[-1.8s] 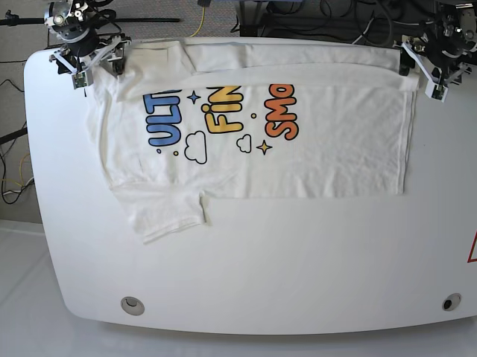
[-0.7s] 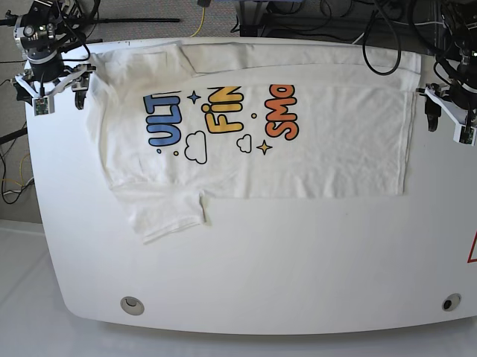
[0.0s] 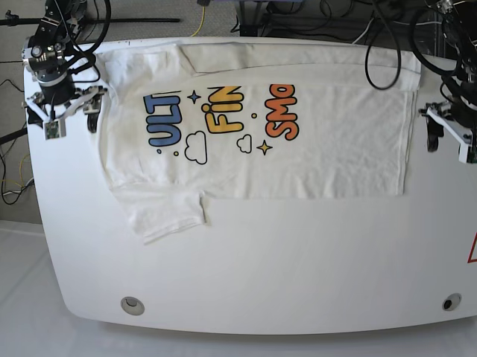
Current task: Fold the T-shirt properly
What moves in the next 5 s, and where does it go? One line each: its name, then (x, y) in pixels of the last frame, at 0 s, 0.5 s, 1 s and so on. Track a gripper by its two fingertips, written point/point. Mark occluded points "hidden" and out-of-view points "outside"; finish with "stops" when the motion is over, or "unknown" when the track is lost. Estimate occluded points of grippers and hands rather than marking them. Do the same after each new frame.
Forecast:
robot's left gripper: (460, 158)/(433, 154) (436, 184)/(411, 180) (435, 193)/(410, 190) (435, 205)/(412, 206) (424, 203)/(403, 207) (426, 200)/(405, 203) (422, 196)/(400, 199) (419, 194)/(398, 197) (422, 193)/(400, 196) (418, 190)/(397, 191) (414, 191)/(392, 192)
robot's right gripper: (94, 132)/(62, 136) (95, 171)/(64, 172) (118, 186)/(88, 189) (128, 200)/(100, 203) (142, 206)/(115, 210) (142, 202)/(116, 204) stops

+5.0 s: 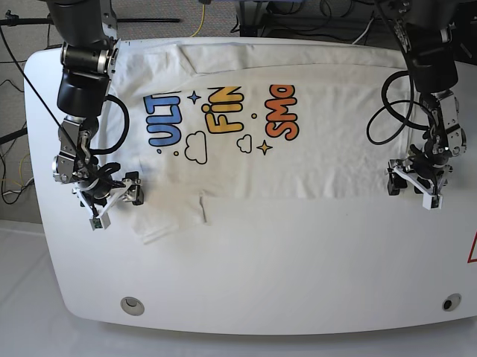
robot's left gripper: (414, 191)/(392, 192) (408, 193)/(386, 193) (402, 195)/(381, 194) (401, 195)/(382, 193) (396, 195)/(381, 194) (391, 194)/(387, 193) (390, 193)/(388, 193) (388, 192)/(386, 192) (389, 193)/(387, 192) (387, 192)/(384, 191) (395, 193)/(394, 193)
robot's right gripper: (141, 201)/(115, 203) (141, 202)/(115, 203) (141, 202)/(116, 203) (142, 202)/(117, 204) (142, 202)/(117, 204) (142, 202)/(117, 204) (143, 202)/(117, 204) (146, 204)/(121, 207) (148, 204)/(122, 208) (142, 204)/(128, 206) (148, 204)/(127, 207)

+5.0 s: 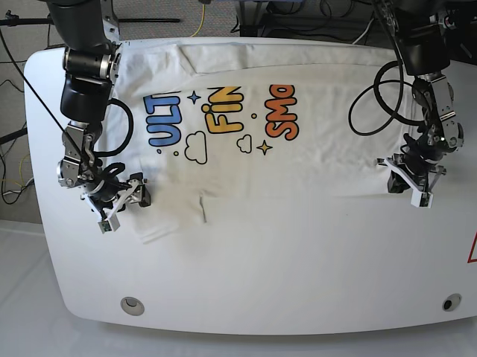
robot's left gripper: (395, 193)/(394, 193) (405, 180)/(396, 180) (414, 184)/(389, 181) (413, 198)/(409, 197) (410, 195)/(409, 195) (413, 197)/(411, 197) (427, 205)/(400, 202) (428, 206)/(400, 205) (412, 201)/(384, 199) (405, 195)/(379, 193) (396, 196)/(374, 193)
robot's right gripper: (148, 204)/(127, 207) (153, 204)/(133, 208) (148, 203)/(147, 203) (143, 200)/(142, 200) (139, 209)/(138, 210) (143, 199)/(142, 199) (143, 199)/(142, 199) (144, 198)/(144, 198) stops

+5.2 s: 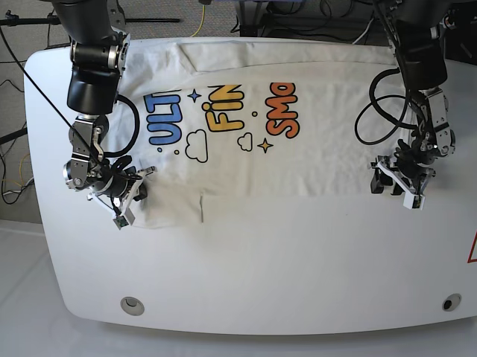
white T-shirt with colourful print: (249, 123) (249, 123) (249, 123) (250, 125) (250, 127) (249, 126) (248, 124) (247, 121) (247, 114) (247, 104) (248, 96)
robot's left gripper: (392, 195)/(376, 194) (387, 192)/(383, 192) (386, 192)/(384, 192) (390, 210)/(389, 210) (390, 206)/(389, 206) (387, 185)/(385, 184) (391, 186)/(389, 185) (393, 181)/(392, 180) (399, 169)/(397, 168) (401, 156)/(400, 155) (402, 139)/(401, 139)
robot's right gripper: (144, 195)/(143, 196) (145, 195)/(144, 195) (145, 197)/(144, 197) (144, 200)/(143, 200) (139, 212)/(138, 213) (138, 206)/(137, 206) (133, 205)/(132, 205) (123, 198)/(122, 199) (113, 172)/(113, 172) (106, 155)/(105, 156) (110, 139)/(110, 139)

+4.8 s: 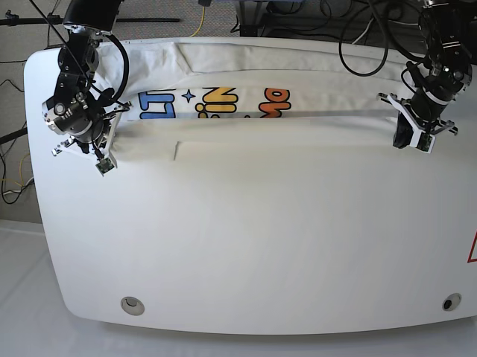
robot's left gripper: (400, 146)/(399, 146) (401, 134)/(401, 134) (404, 134)/(403, 134) (407, 138)/(403, 136) (418, 131)/(397, 121) (421, 136)/(399, 125) (420, 158)/(398, 148) (397, 142)/(390, 139) (403, 144)/(392, 140) (396, 121)/(396, 121) (404, 128)/(392, 124)
robot's right gripper: (107, 144)/(106, 145) (114, 130)/(113, 131) (114, 129)/(113, 129) (123, 128)/(112, 134) (125, 122)/(108, 131) (124, 118)/(107, 127) (115, 118)/(97, 127) (125, 129)/(124, 129) (136, 128)/(134, 129) (134, 115)/(133, 115) (143, 114)/(143, 114)

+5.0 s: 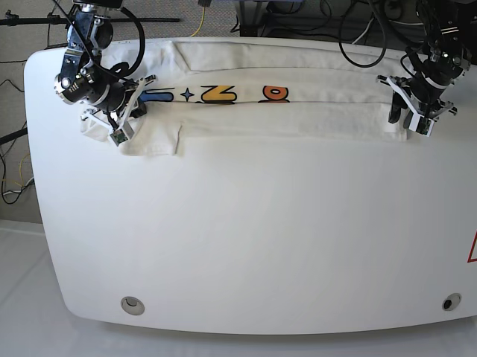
white T-shirt with colourful print: (243, 93) (246, 92) (247, 91) (247, 91) (247, 91) (247, 91) (247, 91) (247, 91) (247, 91) (253, 91) (260, 91)
robot's left gripper: (404, 128)/(392, 124) (403, 131)/(389, 127) (397, 129)/(395, 128) (401, 131)/(388, 126) (400, 137)/(394, 135) (410, 140)/(392, 134) (411, 141)/(392, 134) (401, 126)/(400, 126) (406, 114)/(400, 112) (399, 111)/(398, 111) (417, 118)/(416, 118)
robot's right gripper: (143, 114)/(143, 114) (151, 113)/(150, 114) (152, 112)/(151, 113) (154, 112)/(147, 116) (155, 124)/(150, 126) (159, 128)/(141, 138) (167, 124)/(146, 139) (173, 114)/(173, 115) (167, 115)/(166, 116) (173, 107)/(173, 107) (183, 104)/(183, 105)

